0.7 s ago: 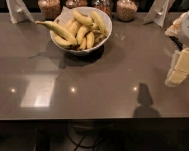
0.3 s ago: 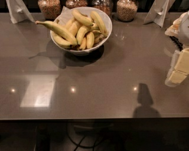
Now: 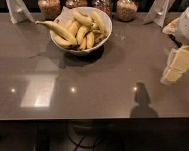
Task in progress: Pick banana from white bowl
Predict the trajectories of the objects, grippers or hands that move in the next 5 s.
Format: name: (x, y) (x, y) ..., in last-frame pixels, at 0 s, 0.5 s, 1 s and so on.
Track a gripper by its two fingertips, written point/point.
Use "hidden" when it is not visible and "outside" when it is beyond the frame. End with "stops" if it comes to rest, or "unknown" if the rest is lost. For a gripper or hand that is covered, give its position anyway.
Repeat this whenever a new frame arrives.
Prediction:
robot gripper: (167, 83)/(163, 81) (142, 71)/(138, 69) (119, 59)/(116, 56) (111, 52)/(108, 49) (101, 47)/(98, 44) (87, 41)/(85, 38) (70, 33)/(68, 30) (64, 28)/(62, 25) (67, 24)/(66, 19) (72, 23)/(75, 16) (76, 26)/(80, 18)

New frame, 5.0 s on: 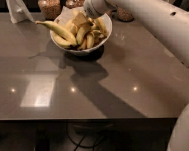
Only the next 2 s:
short yellow banana: (82, 18) (81, 18) (81, 19) (83, 15) (82, 9)
robot gripper: (76, 26)/(80, 18) (76, 25)/(80, 18) (76, 24)/(80, 19) (79, 21)/(82, 15) (79, 15)/(82, 10)

